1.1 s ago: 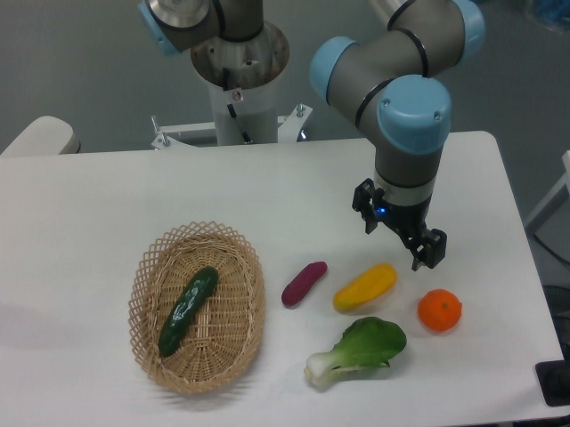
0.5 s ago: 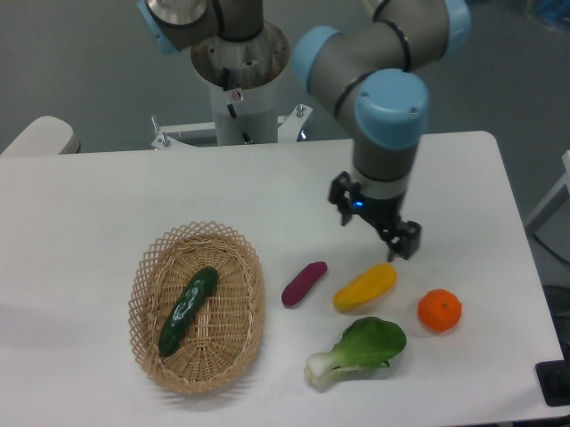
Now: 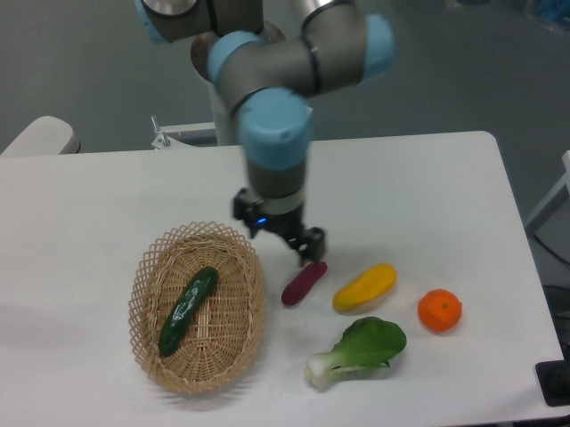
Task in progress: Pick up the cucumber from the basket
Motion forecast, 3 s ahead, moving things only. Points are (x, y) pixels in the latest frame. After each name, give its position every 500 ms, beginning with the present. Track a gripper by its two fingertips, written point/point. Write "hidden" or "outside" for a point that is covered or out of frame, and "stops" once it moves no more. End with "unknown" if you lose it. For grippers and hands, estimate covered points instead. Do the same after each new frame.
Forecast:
green cucumber: (188, 310) (188, 310) (188, 310) (189, 310) (190, 310) (208, 322) (311, 298)
gripper: (304, 260)/(257, 234) (235, 291)/(188, 275) (219, 306)/(175, 289) (212, 307)/(170, 290) (196, 306)/(187, 302) (213, 320)/(204, 315) (320, 293)/(310, 287)

